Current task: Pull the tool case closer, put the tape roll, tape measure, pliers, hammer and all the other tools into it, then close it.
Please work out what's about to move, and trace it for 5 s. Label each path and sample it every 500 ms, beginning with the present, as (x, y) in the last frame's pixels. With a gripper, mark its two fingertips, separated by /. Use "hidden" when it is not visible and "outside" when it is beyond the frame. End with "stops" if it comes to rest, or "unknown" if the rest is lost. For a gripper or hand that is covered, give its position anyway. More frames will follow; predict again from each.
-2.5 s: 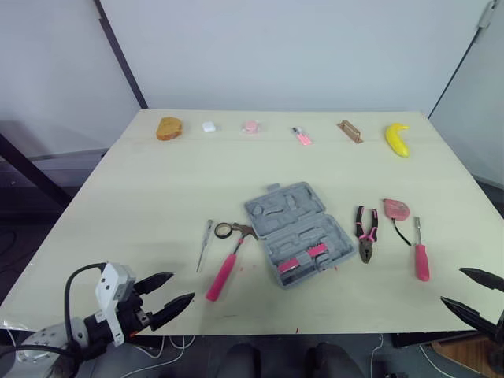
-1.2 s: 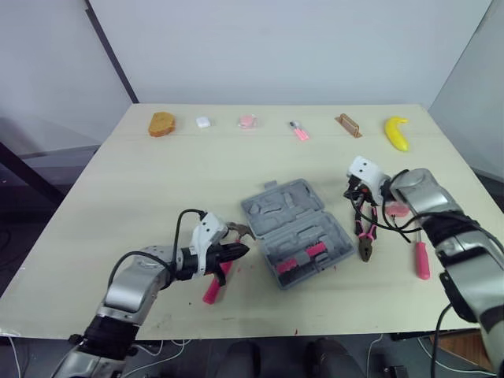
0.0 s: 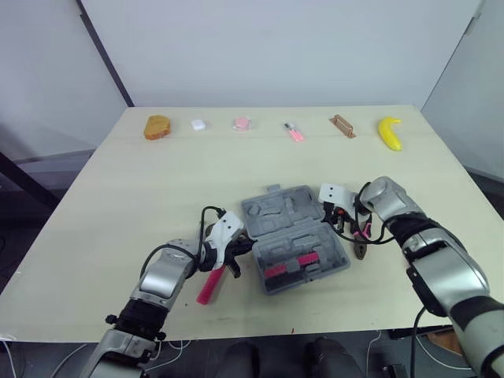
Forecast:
grey tool case: (294, 239) (292, 249) (293, 264) (293, 268) (293, 272) (292, 279) (292, 286) (292, 294) (294, 298) stops
left gripper: (257, 241)/(257, 244) (253, 242)/(254, 244) (254, 254)/(254, 256) (254, 258)/(254, 260) (253, 262)/(253, 263) (252, 267)/(252, 269) (251, 274)/(251, 276) (249, 281)/(249, 284) (248, 287)/(248, 290) (247, 291)/(247, 293) (235, 274)/(236, 276)
right gripper: (323, 218)/(321, 221) (324, 237)/(323, 239) (328, 253)/(327, 255) (328, 257)/(327, 259) (328, 260)/(327, 263) (329, 266)/(327, 268) (330, 274)/(329, 276) (331, 281)/(330, 284) (331, 284)/(330, 286) (332, 284)/(332, 287) (358, 278)/(357, 281)

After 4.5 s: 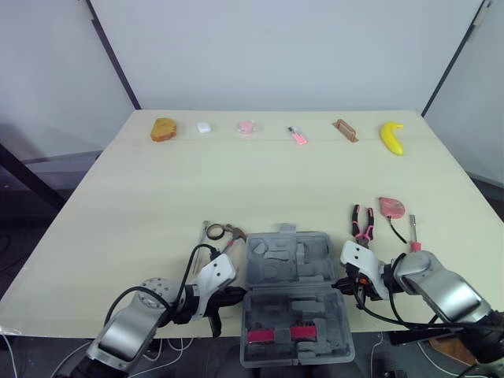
black tape roll: (216, 232) (218, 230) (218, 230) (218, 230) (218, 230) (218, 230) hidden (218, 230) (216, 221) (247, 236) (257, 242)
left gripper: (247, 291)/(247, 293) (235, 274)/(236, 276) (197, 256)/(211, 271) (158, 271)/(176, 291) (179, 224)/(193, 254) (181, 226)/(193, 239) (206, 230)/(209, 245) (218, 228)/(220, 237) (214, 220)/(217, 228) (248, 236)/(249, 244) (260, 242)/(260, 250)
right gripper: (332, 284)/(332, 287) (358, 278)/(357, 281) (401, 254)/(388, 272) (453, 268)/(436, 293) (388, 224)/(375, 257) (358, 224)/(357, 265) (359, 223)/(358, 262) (359, 228)/(357, 268) (362, 229)/(358, 272) (365, 239)/(356, 283) (369, 242)/(357, 286)

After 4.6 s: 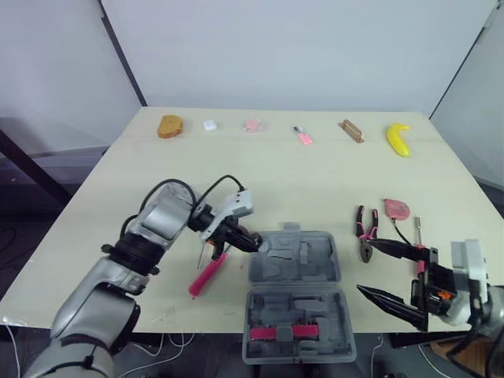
left gripper: (257, 241)/(257, 249) (260, 243)/(260, 250) (264, 244)/(263, 252) (267, 245)/(266, 251) (269, 239)/(269, 245) (270, 233)/(271, 238) (269, 234)/(270, 240) (270, 233)/(271, 241) (271, 240)/(272, 248) (241, 221)/(247, 226) (177, 274)/(197, 285)
right gripper: (365, 241)/(356, 285) (369, 242)/(357, 286) (373, 244)/(358, 287) (376, 245)/(358, 288) (375, 244)/(358, 285) (374, 243)/(357, 283) (372, 244)/(355, 284) (370, 245)/(353, 285) (369, 246)/(352, 286) (370, 228)/(346, 251) (448, 280)/(421, 297)

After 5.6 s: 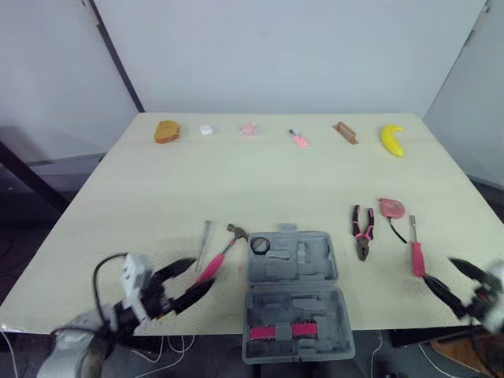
pink tape measure: (395, 209) (395, 209) (395, 209) (394, 216) (390, 253) (386, 283) (385, 289) (384, 295) (383, 299) (382, 296) (369, 268)
left gripper: (196, 259)/(215, 278) (250, 228)/(260, 264) (261, 226)/(273, 263) (263, 225)/(276, 262) (264, 226)/(278, 264) (264, 228)/(276, 268) (254, 237)/(261, 278) (245, 246)/(246, 289) (238, 254)/(235, 298) (240, 257)/(238, 301) (240, 255)/(241, 298)
right gripper: (449, 258)/(422, 276) (409, 216)/(387, 226) (398, 209)/(382, 224) (396, 215)/(384, 230) (397, 256)/(382, 268) (396, 288)/(381, 300) (390, 286)/(380, 307) (384, 283)/(380, 315) (379, 281)/(379, 319) (375, 278)/(374, 312) (361, 252)/(362, 284)

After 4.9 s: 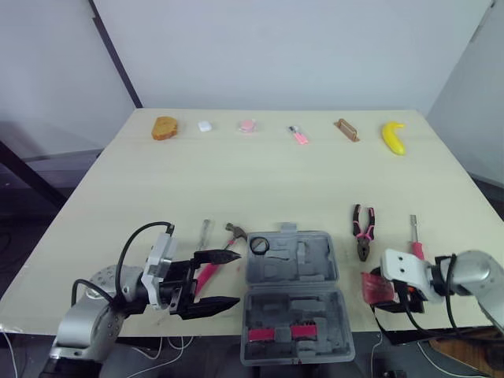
pink tape measure: (378, 289) (345, 245) (325, 244) (317, 246) stops
left gripper: (241, 256)/(240, 299) (229, 252)/(234, 292) (221, 251)/(230, 288) (220, 250)/(231, 286) (223, 247)/(234, 283) (228, 243)/(238, 279) (228, 241)/(238, 276) (228, 241)/(239, 276) (228, 241)/(239, 276) (229, 241)/(239, 276) (227, 237)/(240, 266)
right gripper: (370, 272)/(370, 305) (338, 231)/(339, 259) (320, 232)/(321, 257) (313, 234)/(315, 260) (312, 229)/(312, 252) (311, 220)/(308, 237) (310, 227)/(307, 239) (312, 224)/(306, 246) (310, 228)/(306, 243) (317, 238)/(312, 252) (318, 240)/(310, 252)

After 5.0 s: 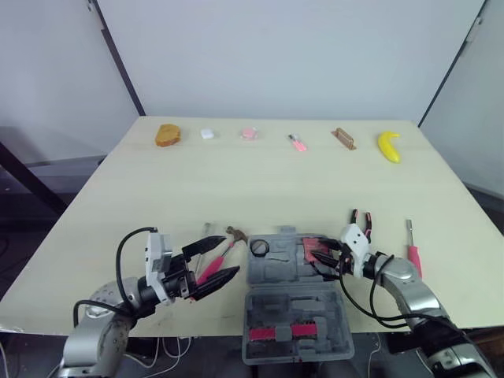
pink and black pliers: (361, 236) (361, 234) (363, 234) (365, 234) (365, 234) (363, 232) (346, 235) (306, 246) (290, 259) (277, 267) (278, 269)
left gripper: (227, 237)/(240, 266) (183, 258)/(204, 273) (162, 277)/(182, 292) (197, 253)/(211, 281) (233, 239)/(240, 282) (238, 226)/(247, 265) (230, 225)/(238, 262) (203, 241)/(203, 280) (196, 245)/(196, 283) stops
right gripper: (318, 240)/(310, 252) (376, 254)/(363, 270) (423, 275)/(401, 295) (396, 254)/(373, 266) (373, 245)/(353, 247) (375, 246)/(361, 247) (361, 243)/(354, 249) (325, 235)/(326, 252) (308, 250)/(308, 265) (297, 259)/(298, 271) (295, 262)/(296, 275)

